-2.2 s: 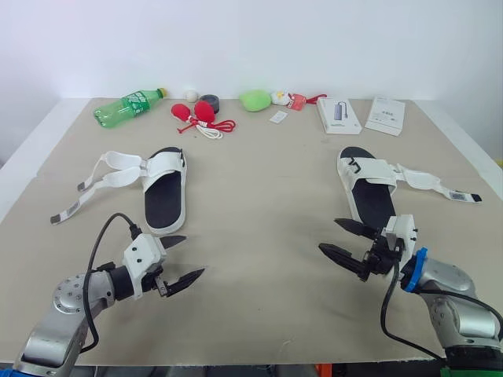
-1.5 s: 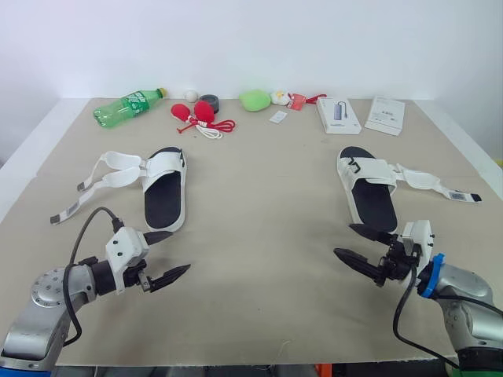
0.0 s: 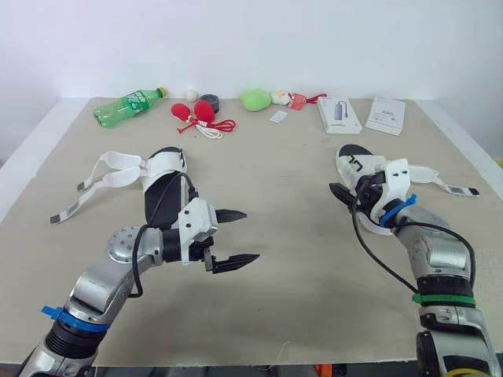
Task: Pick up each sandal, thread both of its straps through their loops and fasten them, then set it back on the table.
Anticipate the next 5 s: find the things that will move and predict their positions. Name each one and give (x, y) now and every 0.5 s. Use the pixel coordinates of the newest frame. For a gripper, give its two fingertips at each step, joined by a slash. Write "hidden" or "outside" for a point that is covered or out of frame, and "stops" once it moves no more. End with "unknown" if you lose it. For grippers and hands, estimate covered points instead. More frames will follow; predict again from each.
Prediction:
white and black sandal: (372, 186) (368, 187) (336, 207) (295, 243) (292, 242) (291, 240) stops
left gripper: (248, 215)/(260, 255) (247, 214)/(261, 254) (243, 217)/(255, 257) (239, 219)/(249, 261) (237, 222)/(247, 264) (239, 226)/(246, 262) (246, 240)/(247, 250) (245, 246)/(245, 249) stops
right gripper: (358, 177)/(329, 185) (354, 173)/(336, 180) (332, 208)/(320, 215) (308, 263)/(302, 273) (312, 254)/(303, 279) (314, 233)/(303, 265) (294, 194)/(292, 195) (283, 190)/(281, 187) (278, 183)/(276, 180) (279, 186)/(277, 184) (279, 192)/(276, 190)

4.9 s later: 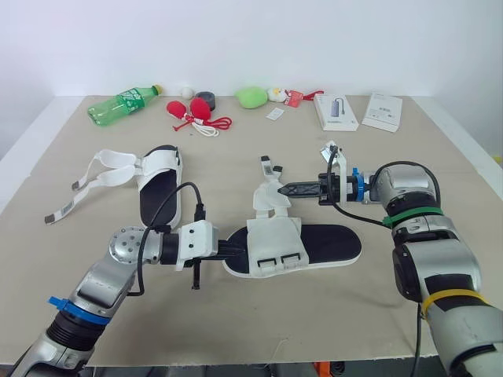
left gripper: (245, 249)/(245, 252) (246, 250)/(246, 253) (247, 251)/(247, 254) (249, 255)/(249, 258) (249, 255)/(249, 258) (250, 255)/(250, 259) (251, 256)/(251, 259) (252, 257)/(252, 260) stops
right gripper: (280, 192)/(277, 190) (277, 192)/(272, 189) (277, 189)/(271, 183) (281, 191)/(276, 180) (283, 209)/(278, 200) (287, 210)/(282, 198) (279, 200)/(274, 189) (270, 187)/(264, 181) (261, 180)/(256, 175) (255, 177)/(250, 174) (258, 178)/(255, 176)

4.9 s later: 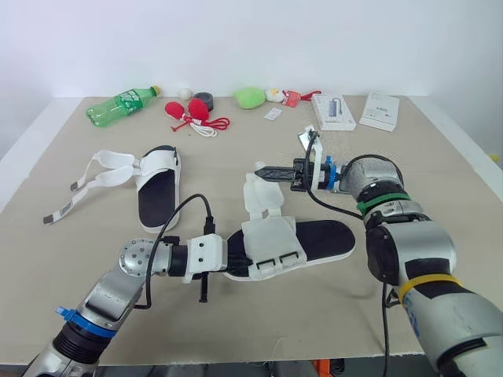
white and black sandal: (281, 239) (282, 231) (285, 230) (288, 233) (288, 233) (289, 233) (291, 234) (292, 235) (292, 234) (300, 246) (292, 245)
left gripper: (253, 261)/(253, 264) (254, 259)/(254, 262) (254, 258)/(254, 261) (255, 257)/(255, 260) (247, 246)/(247, 249) (239, 236)/(239, 239) (239, 236)/(239, 239) (240, 236)/(240, 239) (241, 237)/(241, 240) (245, 231)/(245, 235) (246, 230)/(246, 234)
right gripper: (257, 175)/(254, 173) (260, 188)/(258, 189) (264, 200)/(266, 210) (269, 210)/(277, 234) (253, 204)/(257, 230) (237, 198)/(238, 226) (234, 214)/(243, 235) (235, 222)/(244, 239) (239, 225)/(242, 229) (239, 211)/(241, 214) (240, 216)/(242, 219)

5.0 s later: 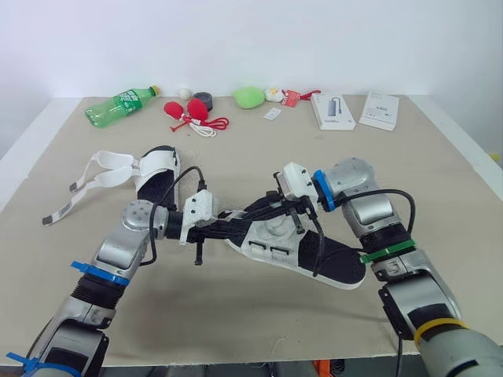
right gripper: (240, 216)/(242, 219) (238, 214)/(249, 234) (237, 213)/(256, 249) (248, 210)/(269, 256) (247, 231)/(260, 274) (250, 244)/(263, 286) (254, 253)/(276, 296) (264, 255)/(291, 296) (263, 247)/(290, 290) (262, 253)/(291, 295) (276, 263)/(309, 302)

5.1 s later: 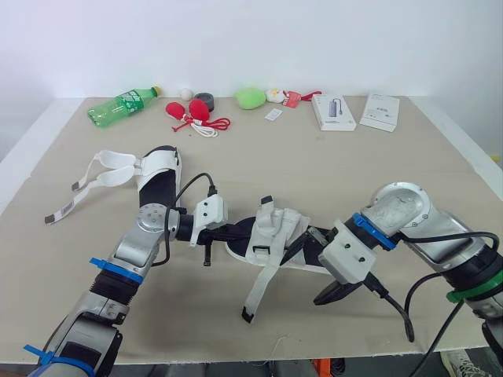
right gripper: (280, 265)/(314, 303) (287, 287)/(318, 338) (272, 287)/(275, 323) (262, 285)/(247, 306) (259, 288)/(255, 293) (273, 257)/(270, 260) (281, 234)/(279, 237) (288, 227)/(285, 229) (292, 225)/(289, 227) (291, 229)/(289, 231) (290, 233)/(288, 236)

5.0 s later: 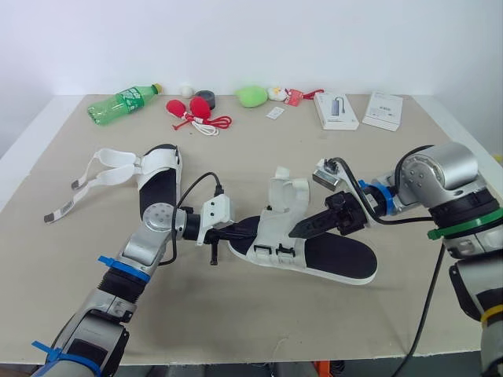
white and black sandal: (299, 240) (299, 240) (299, 240) (299, 240) (300, 240) (300, 243) (301, 247) (303, 255) stops
right gripper: (290, 233)/(288, 236) (290, 231)/(288, 233) (292, 231)/(290, 233) (293, 227)/(290, 230) (293, 226)/(291, 229) (294, 234)/(292, 236) (294, 242)/(292, 244) (292, 247)/(289, 249) (294, 251)/(292, 254) (304, 261)/(306, 268) (314, 271)/(319, 282)

